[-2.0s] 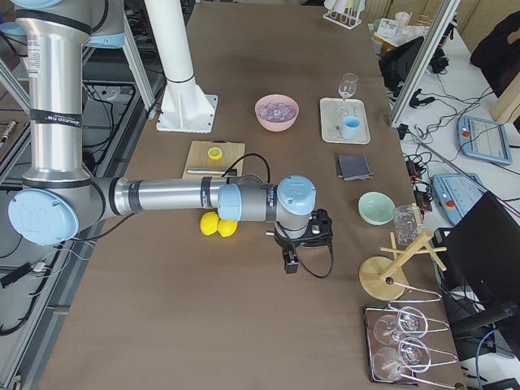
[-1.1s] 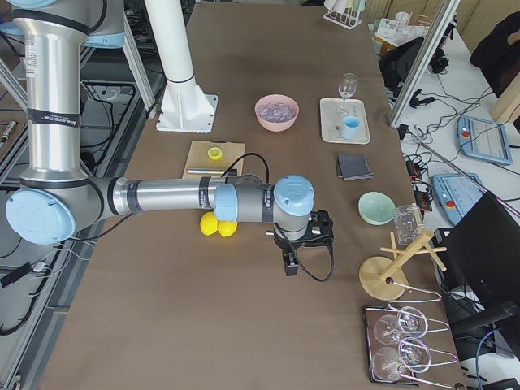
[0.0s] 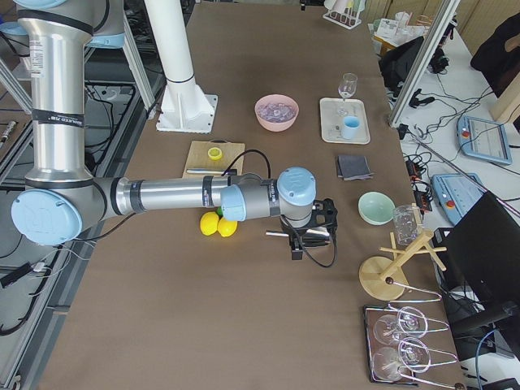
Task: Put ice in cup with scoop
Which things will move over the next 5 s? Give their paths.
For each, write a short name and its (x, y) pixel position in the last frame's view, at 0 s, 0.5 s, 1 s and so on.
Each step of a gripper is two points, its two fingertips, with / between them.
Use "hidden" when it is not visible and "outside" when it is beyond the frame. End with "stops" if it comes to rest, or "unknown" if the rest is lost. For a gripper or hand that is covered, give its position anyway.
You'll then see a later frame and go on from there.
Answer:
metal scoop: (305, 236) (305, 236) (305, 236) (305, 236) (305, 236) (309, 222) (319, 191) (322, 158) (313, 138) (301, 121) (294, 114)
right gripper: (297, 258)/(295, 235) (292, 254)/(291, 233) (287, 251)/(286, 231) (283, 247)/(283, 229) (280, 243)/(280, 230) (282, 229)/(282, 219) (292, 200)/(290, 193) (303, 175)/(297, 171) (303, 156)/(297, 154) (299, 139)/(294, 139) (297, 126)/(291, 126)
left gripper: (303, 10)/(319, 4) (296, 31)/(312, 26) (289, 53)/(305, 48) (283, 71)/(299, 67) (278, 83)/(296, 80) (274, 91)/(293, 89) (271, 96)/(292, 94) stops

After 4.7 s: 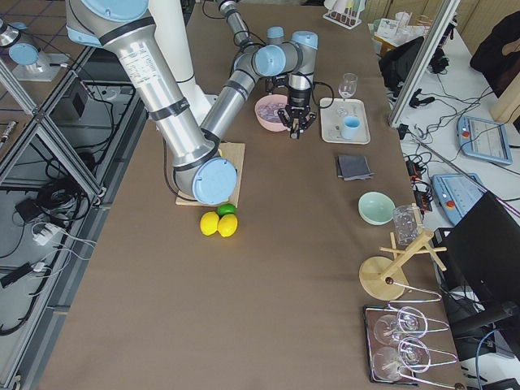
metal scoop: (297, 115) (292, 113) (287, 110) (285, 110) (283, 111) stops
right gripper: (298, 133)/(292, 133) (296, 122)/(290, 122) (294, 111)/(288, 110) (290, 108)/(284, 107) (288, 109)/(282, 108) (286, 113)/(280, 112) (284, 117)/(278, 117) (282, 122)/(276, 122) stops

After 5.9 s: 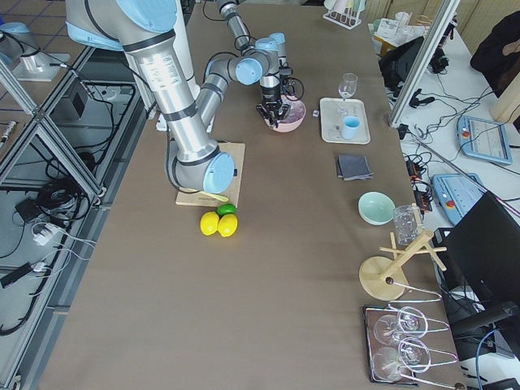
metal scoop: (279, 115) (279, 107) (281, 101) (295, 103) (310, 105) (325, 110) (338, 116) (338, 116) (340, 116) stops
right gripper: (277, 124)/(271, 123) (278, 116)/(273, 114) (281, 109)/(275, 107) (290, 113)/(284, 111) (299, 118)/(294, 114) (311, 121)/(307, 116) (323, 121)/(322, 115) (322, 118)/(321, 112) (326, 116)/(325, 111) (329, 116)/(328, 110) (331, 115)/(330, 109)
left gripper: (272, 99)/(292, 97) (272, 98)/(292, 97) (272, 97)/(292, 96) (272, 97)/(292, 96) (272, 97)/(292, 95) (272, 96)/(293, 95) (275, 93)/(295, 92) (289, 78)/(308, 76) (302, 56)/(321, 54) outside outside

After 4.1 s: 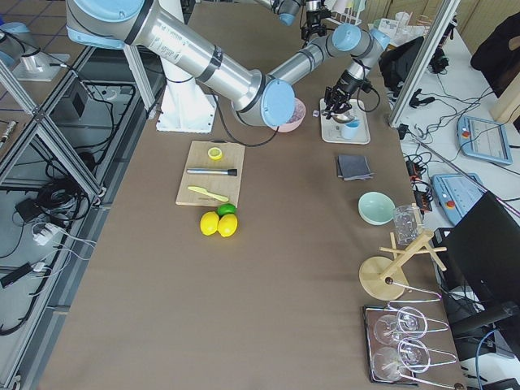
metal scoop: (341, 116) (342, 116) (343, 116) (349, 115) (358, 112) (342, 141) (325, 170) (309, 198) (299, 217) stops
right gripper: (327, 116)/(327, 110) (329, 116)/(329, 110) (332, 115)/(331, 109) (337, 113)/(336, 108) (344, 111)/(343, 106) (323, 141)/(322, 135) (301, 172)/(301, 165) (280, 202)/(280, 194) (273, 220)/(273, 212) (277, 222)/(277, 213) (281, 224)/(280, 213)

